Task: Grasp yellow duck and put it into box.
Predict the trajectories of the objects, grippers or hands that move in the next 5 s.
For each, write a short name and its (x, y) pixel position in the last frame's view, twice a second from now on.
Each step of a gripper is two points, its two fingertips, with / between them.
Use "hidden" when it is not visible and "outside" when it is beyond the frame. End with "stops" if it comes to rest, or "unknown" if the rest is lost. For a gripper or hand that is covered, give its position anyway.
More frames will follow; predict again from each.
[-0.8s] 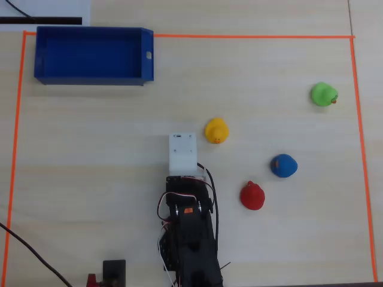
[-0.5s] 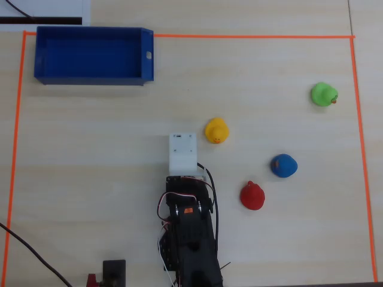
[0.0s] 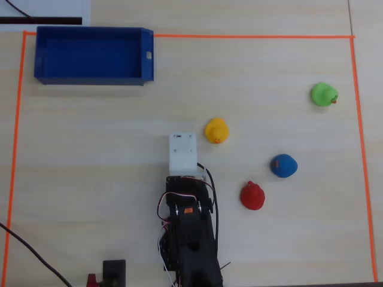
yellow rubber duck: (217, 130) (217, 130) (217, 130) (217, 130) (217, 130) (217, 130) (217, 130) (217, 130) (222, 131) (199, 122) (155, 105)
gripper: (183, 178)/(183, 178) (183, 178)/(183, 178) (183, 178)/(183, 178) (183, 178)/(183, 178) (184, 176)/(184, 176) (198, 135)/(187, 133) (219, 124)/(200, 117) (230, 135)/(208, 123) (229, 139)/(221, 134) (231, 136)/(228, 134) (164, 130)/(160, 129)

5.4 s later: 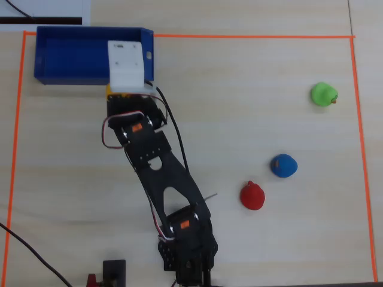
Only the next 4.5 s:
yellow rubber duck: (119, 91) (96, 32) (101, 41) (99, 61) stops
gripper: (126, 98)/(122, 98) (101, 36)/(97, 36) (105, 45)/(101, 44) (108, 47)/(95, 46) (122, 21)/(122, 21) (170, 107)/(170, 107) (179, 168)/(179, 168) (181, 176)/(181, 176) stops

